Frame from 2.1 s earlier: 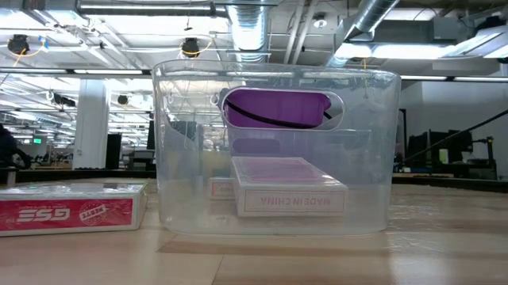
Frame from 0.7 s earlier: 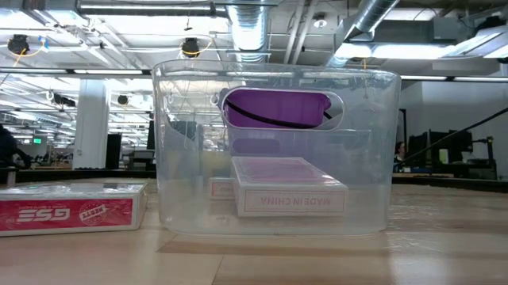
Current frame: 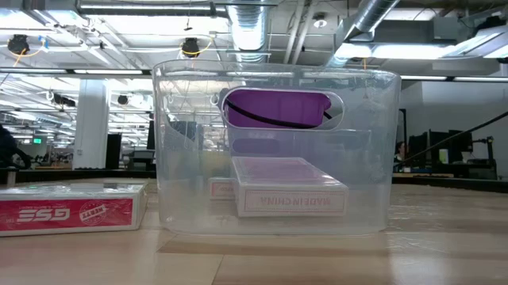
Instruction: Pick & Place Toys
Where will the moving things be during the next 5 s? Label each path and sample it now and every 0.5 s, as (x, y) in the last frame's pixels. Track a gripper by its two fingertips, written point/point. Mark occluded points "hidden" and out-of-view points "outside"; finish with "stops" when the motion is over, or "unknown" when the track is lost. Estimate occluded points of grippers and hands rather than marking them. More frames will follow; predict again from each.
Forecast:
fuzzy green toy: hidden hidden hidden hidden hidden hidden hidden hidden (202, 6) (199, 45) (202, 90)
robot's left gripper: outside outside outside outside outside outside outside outside outside (197, 44)/(201, 44) (202, 86)/(205, 84)

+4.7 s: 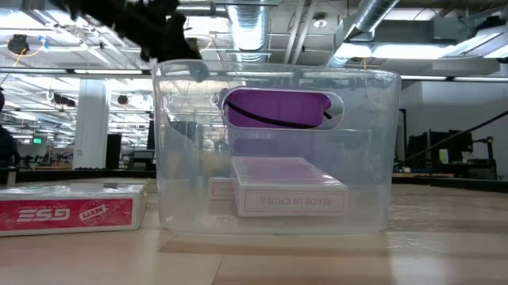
fuzzy green toy: (197, 70) (206, 103) hidden hidden hidden hidden hidden hidden hidden hidden hidden
robot's left gripper: (199, 65)/(203, 64) (206, 100)/(209, 97) (231, 133)/(233, 130) (232, 137)/(234, 135) (232, 138)/(234, 136) (234, 131)/(239, 128) (239, 123)/(247, 118) (242, 84)/(247, 75) (233, 5)/outside outside outside
robot's right gripper: outside outside outside outside outside outside outside outside outside/(481, 34) outside outside

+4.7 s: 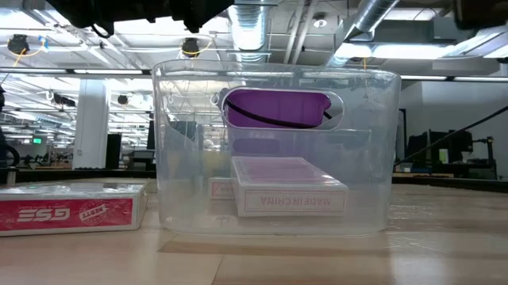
green toy block: hidden hidden hidden (506, 191) (506, 124) (506, 57) hidden hidden hidden hidden hidden
robot's left gripper: outside outside outside outside (233, 0)/outside outside outside outside outside outside outside
robot's right gripper: outside outside outside outside outside outside (482, 41)/(466, 51) outside outside outside outside

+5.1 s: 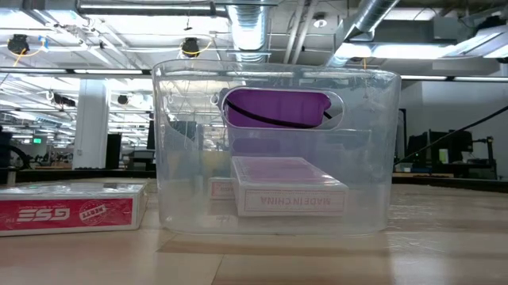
green toy block: hidden hidden hidden hidden (208, 11) (183, 63) (188, 98) (204, 132) (210, 150) (215, 161) (216, 162)
robot's left gripper: outside outside outside outside outside (178, 48)/(181, 51) (185, 90)/(189, 90) (204, 128)/(208, 126) (210, 138)/(216, 136) (210, 135)/(218, 131) (218, 99)/(222, 94)

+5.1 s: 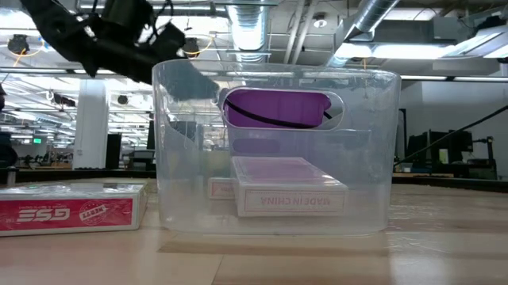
red GSE playing card box: (65, 208) (65, 208) (65, 208) (65, 208) (62, 205) (56, 199) (50, 194) (48, 192) (47, 192) (45, 192) (43, 192)
robot's left gripper: (217, 95)/(220, 89) (196, 54)/(178, 33) (116, 78)/(15, 45) (129, 136)/(42, 137) (134, 153)/(77, 155) (114, 195)/(68, 217) (91, 174)/(59, 195) (88, 127)/outside (113, 127)/(15, 136) (102, 171)/outside (101, 184)/outside

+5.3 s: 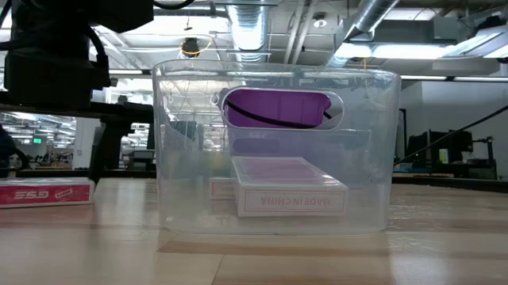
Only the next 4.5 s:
red GSE playing card box: (41, 192) (62, 133) (68, 50) (54, 12) hidden hidden hidden hidden (271, 28) (260, 39)
robot's left gripper: (89, 195)/outside (87, 178)/(4, 185) (106, 64)/(5, 8) (92, 26)/outside outside outside outside outside (145, 23)/outside (201, 8)/outside
robot's right gripper: outside outside outside outside outside outside outside outside outside (282, 20)/(280, 25)

